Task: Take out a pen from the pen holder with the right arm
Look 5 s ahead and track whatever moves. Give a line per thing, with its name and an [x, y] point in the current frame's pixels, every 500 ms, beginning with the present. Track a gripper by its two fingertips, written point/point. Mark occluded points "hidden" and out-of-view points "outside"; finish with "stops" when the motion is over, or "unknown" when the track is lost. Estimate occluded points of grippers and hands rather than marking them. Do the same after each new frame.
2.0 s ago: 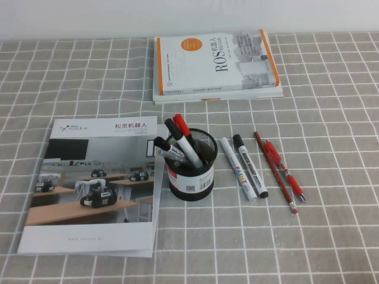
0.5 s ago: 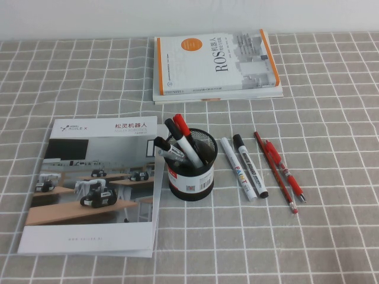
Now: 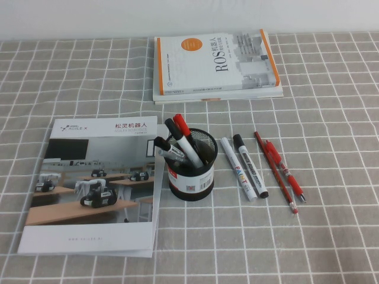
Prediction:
black pen with red cap: [194, 146] [194, 146] [194, 146] [194, 146] [194, 146] [194, 146] [194, 146] [195, 146] [196, 146] [197, 142] [199, 139]
black robot gripper: outside outside outside [298, 154]/[305, 166] [215, 133]/[226, 142] [179, 127]/[193, 134] [174, 123]/[190, 129] [176, 125]/[189, 128] [180, 126]/[190, 126] [184, 123]/[193, 122] [187, 120]/[197, 118]

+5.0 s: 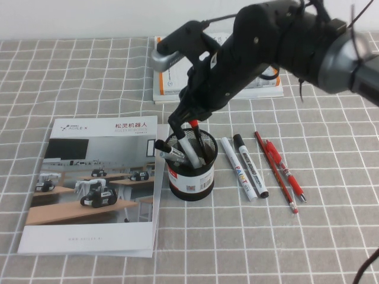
black pen with red cap: [199, 139] [214, 107] [289, 105] [307, 145] [310, 174] [309, 178] [306, 180] [315, 181] stops
black robot gripper: [187, 120]/[197, 118] [202, 85]/[213, 82] [278, 72]/[289, 69] [298, 114]/[309, 111] [300, 144]/[312, 142] [297, 150]/[309, 147] [293, 152]/[304, 149] [286, 153]/[305, 149] [291, 135]/[308, 131] [354, 115]/[371, 120] outside

